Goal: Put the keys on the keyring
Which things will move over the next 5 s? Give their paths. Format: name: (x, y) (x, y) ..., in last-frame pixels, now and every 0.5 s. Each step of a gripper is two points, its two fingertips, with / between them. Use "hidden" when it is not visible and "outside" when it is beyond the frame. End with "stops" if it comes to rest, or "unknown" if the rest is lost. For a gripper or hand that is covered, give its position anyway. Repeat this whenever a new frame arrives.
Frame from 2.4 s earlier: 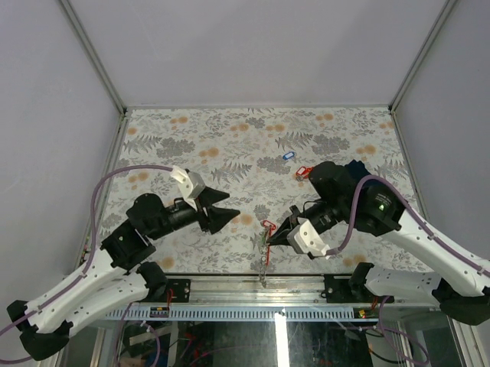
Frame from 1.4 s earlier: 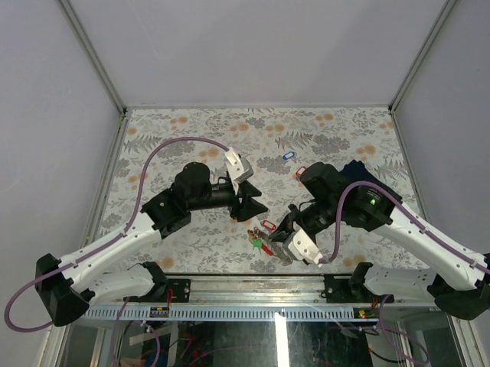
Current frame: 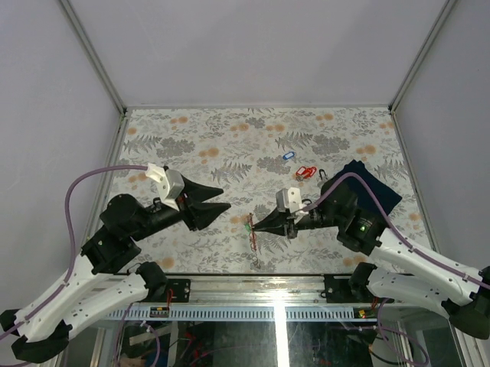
metal keyring holder with red handle: (253, 240) (250, 221) (261, 201) (261, 203) (262, 201) (261, 202) (261, 202) (261, 201) (262, 201) (264, 203) (260, 204)
key with green tag: (248, 226) (247, 203) (253, 191) (247, 193) (244, 191) hidden hidden hidden (250, 187) hidden hidden
robot's left gripper: (226, 192)/(232, 203) (229, 173)/(241, 182) (232, 185)/(242, 201) (248, 189)/(251, 200) (245, 186)/(246, 196) (254, 184)/(255, 189) (254, 184)/(255, 189) (257, 183)/(258, 188) (252, 180)/(253, 186) (257, 180)/(258, 186) (257, 180)/(258, 186)
robot's right gripper: (253, 228)/(253, 228) (252, 202)/(252, 202) (262, 189)/(262, 189) (256, 184)/(256, 184) stops

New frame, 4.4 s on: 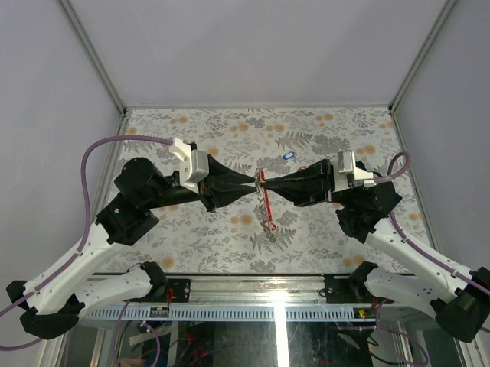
metal keyring holder with red handle: (264, 203) (260, 204) (260, 206) (262, 204) (258, 209) (254, 209) (254, 211) (252, 209) stops
robot's left gripper: (256, 180)/(257, 186) (257, 180)/(258, 186) (258, 183)/(258, 185) (257, 187)/(257, 187) (254, 187)/(254, 187) stops
robot's right gripper: (262, 182)/(262, 182) (260, 182)/(260, 182) (258, 182)/(258, 182) (263, 197)/(263, 180) (280, 193)/(284, 177) (279, 200)/(282, 183) (266, 195)/(266, 180) (258, 195)/(258, 185) (253, 199)/(253, 191) (254, 197)/(253, 190) (257, 197)/(257, 190)

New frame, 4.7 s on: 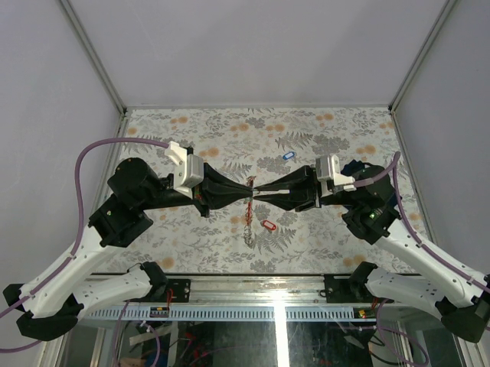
metal keyring holder with red handle: (250, 212) (250, 212) (251, 212) (249, 213) (255, 209) (264, 207) (271, 208) (270, 208) (265, 207) (262, 206) (257, 207)
key with green tag: hidden hidden hidden (248, 199) (249, 193) (257, 189) (268, 188) (268, 190) (262, 189) (256, 190) hidden
robot's left gripper: (254, 191)/(254, 191) (254, 191)/(254, 191) (254, 192)/(254, 192) (254, 192)/(254, 193) (254, 190)/(255, 195) (240, 186)/(241, 195) (247, 183)/(250, 193) (249, 187)/(250, 194) (254, 192)/(254, 199) (259, 188)/(259, 197) (263, 187)/(263, 194)
robot's right gripper: (254, 196)/(254, 189) (257, 197)/(257, 190) (254, 196)/(254, 191) (254, 196)/(254, 190) (254, 192)/(254, 192) (264, 190)/(264, 190) (276, 190)/(276, 190) (274, 191)/(274, 191) (268, 188)/(268, 188) (264, 190)/(264, 190) (263, 192)/(263, 192)

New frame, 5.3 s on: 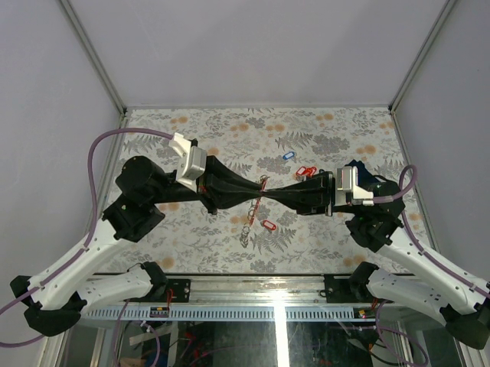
metal keyring holder with red handle: (253, 209) (256, 202) (262, 206) (269, 206) (256, 226) (242, 237) (246, 242) (247, 242) (247, 243) stops
robot's left gripper: (263, 188)/(263, 191) (262, 189)/(262, 189) (259, 185)/(259, 185) (269, 188)/(269, 188) (257, 200)/(257, 201) (240, 216)/(240, 216) (246, 223)/(246, 223) (249, 228)/(249, 228) stops
robot's right gripper: (263, 192)/(263, 192) (264, 195)/(264, 190) (281, 200)/(283, 193) (279, 202)/(281, 195) (283, 213)/(285, 206) (276, 232)/(278, 225) (261, 228)/(262, 218) (254, 228)/(253, 219) (247, 233)/(247, 228) (249, 234)/(249, 227) (252, 235)/(252, 228)

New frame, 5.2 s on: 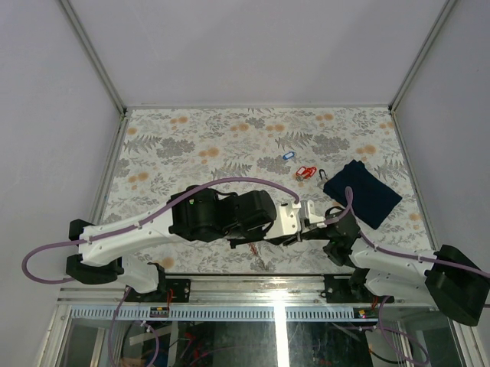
metal keyring holder with red handle: (253, 245) (247, 245) (252, 230) (257, 219) (259, 220) (252, 214) (252, 222) (256, 231) (262, 233) (259, 238) (260, 242)
key with green tag: hidden hidden hidden (248, 204) (249, 205) (252, 201) hidden hidden (259, 232) hidden (275, 229)
key with yellow tag: hidden hidden hidden hidden hidden hidden hidden hidden (250, 229) (251, 236) (269, 223)
robot's left gripper: (249, 229)/(249, 230) (249, 229)/(249, 230) (231, 208)/(235, 221) (252, 203)/(257, 217) (258, 199)/(262, 212) (264, 206)/(264, 208) (267, 210)/(267, 211) (267, 217)/(267, 218) stops
robot's right gripper: (249, 233)/(249, 228) (248, 231)/(248, 231) (254, 219)/(254, 219) (260, 200)/(260, 200) (261, 202)/(261, 202) (263, 204)/(263, 204) (269, 212)/(269, 206) (266, 216)/(266, 211) (262, 216)/(262, 216) (262, 220)/(262, 215) (266, 220)/(266, 215)

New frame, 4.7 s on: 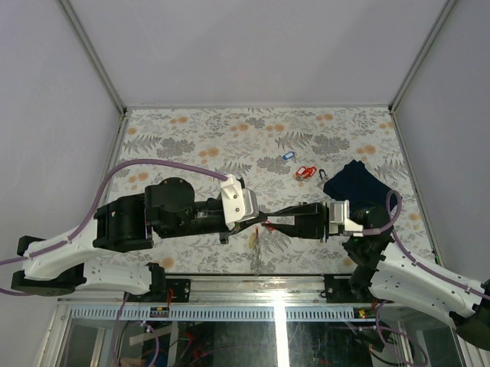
metal keyring holder with red handle: (256, 242) (262, 242) (262, 242) (262, 242) (262, 242) (262, 242) (260, 242) (261, 242) (263, 244) (254, 255) (252, 259)
key with green tag: hidden (275, 229) (276, 232) (276, 232) (275, 232) (275, 232) hidden (273, 229) (275, 230) (269, 241) (267, 244)
key with yellow tag: (252, 240) (277, 214) (278, 213) (278, 213) (278, 213) (278, 213) (278, 213) (278, 213) (278, 213) (276, 223) (274, 227)
robot's left gripper: (269, 217)/(269, 217) (261, 213)/(261, 215) (248, 200)/(255, 207) (250, 221)/(260, 228) (249, 228)/(259, 232) (247, 230)/(257, 234) (243, 229)/(252, 232) (245, 228)/(258, 233) (249, 236)/(257, 239) (239, 250)/(247, 253) (238, 256)/(246, 260)
robot's right gripper: (263, 223)/(263, 215) (271, 214)/(273, 206) (280, 205)/(286, 198) (288, 226)/(298, 224) (279, 232)/(289, 232) (275, 233)/(282, 234) (265, 235)/(268, 235) (284, 220)/(288, 219) (292, 225)/(297, 225) (292, 226)/(297, 226) (281, 234)/(284, 234)

